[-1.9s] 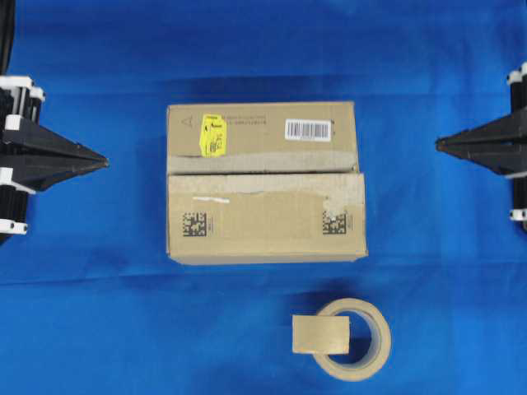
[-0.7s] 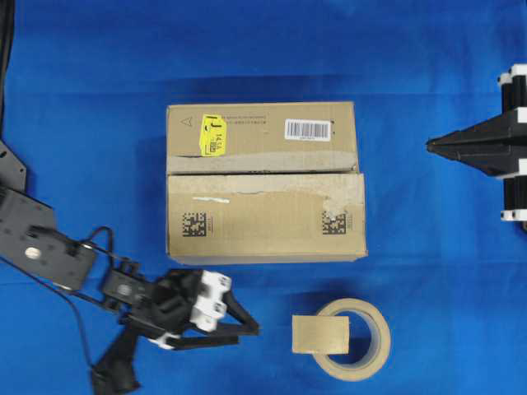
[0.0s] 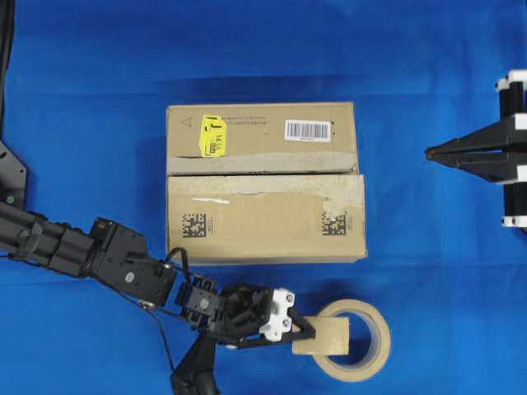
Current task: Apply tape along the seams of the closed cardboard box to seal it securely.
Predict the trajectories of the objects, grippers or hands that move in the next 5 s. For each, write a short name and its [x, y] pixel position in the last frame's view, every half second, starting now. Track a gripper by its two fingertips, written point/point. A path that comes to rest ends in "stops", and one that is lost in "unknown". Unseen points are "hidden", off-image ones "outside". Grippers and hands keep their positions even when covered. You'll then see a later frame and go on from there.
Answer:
beige piece of tape: [321, 335] [321, 336] [316, 335] [315, 305] [303, 256] [288, 201] [276, 169] [267, 171] [264, 172] stops
robot's left gripper: [318, 342]/[294, 345] [313, 350]/[302, 352] [303, 353]/[300, 353] [308, 330]/[305, 331] [325, 243]/[323, 243] [299, 177]/[297, 178] [270, 181]/[268, 183] [251, 191]/[248, 191] [245, 192]/[243, 193] [244, 188]/[242, 189] [244, 188]/[241, 188]
robot's right gripper: [439, 164]/[437, 145] [438, 169]/[436, 150] [438, 169]/[436, 150] [438, 169]/[436, 150] [438, 169]/[436, 150] [434, 163]/[432, 145] [422, 155]/[422, 136] [414, 149]/[414, 131] [398, 144]/[399, 126] [368, 152]/[369, 113] [296, 161]/[301, 117]

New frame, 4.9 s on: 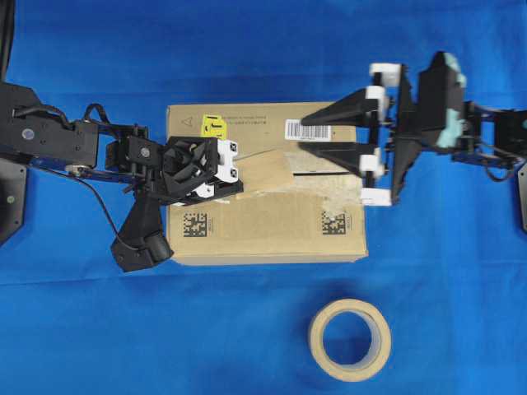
beige piece of tape: [263, 173] [262, 173] [259, 173] [255, 173] [253, 172] stops
robot's left gripper: [244, 188]/[242, 189] [243, 188]/[241, 189] [244, 188]/[241, 189] [243, 188]/[241, 189] [247, 184]/[229, 189] [255, 182]/[225, 190] [249, 181]/[220, 190] [242, 179]/[212, 189] [239, 140]/[226, 178] [241, 158]/[240, 162] [253, 177]/[253, 180]
robot's right gripper: [304, 156]/[309, 112] [273, 178]/[278, 134] [269, 189]/[275, 149] [272, 193]/[277, 155] [272, 191]/[278, 153] [273, 191]/[279, 153] [274, 192]/[280, 154] [274, 192]/[281, 154] [279, 182]/[284, 141] [261, 155]/[263, 141] [249, 164]/[251, 150]

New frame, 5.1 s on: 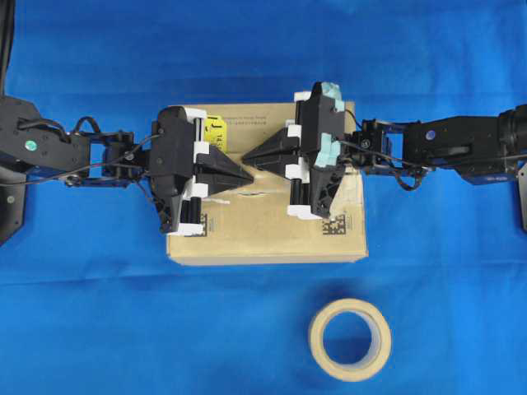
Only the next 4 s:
robot's left gripper: [254, 179]/[253, 182] [234, 178]/[235, 181] [228, 173]/[228, 176] [256, 182]/[256, 185] [239, 188]/[239, 191] [217, 188]/[217, 191] [200, 167]/[200, 171] [117, 158]/[116, 161] [92, 168]/[92, 171]
robot's right gripper: [249, 166]/[251, 152] [262, 172]/[265, 159] [282, 174]/[284, 161] [254, 176]/[256, 162] [258, 191]/[260, 178] [280, 193]/[282, 180] [307, 177]/[308, 162] [387, 175]/[386, 159] [416, 183]/[415, 168]

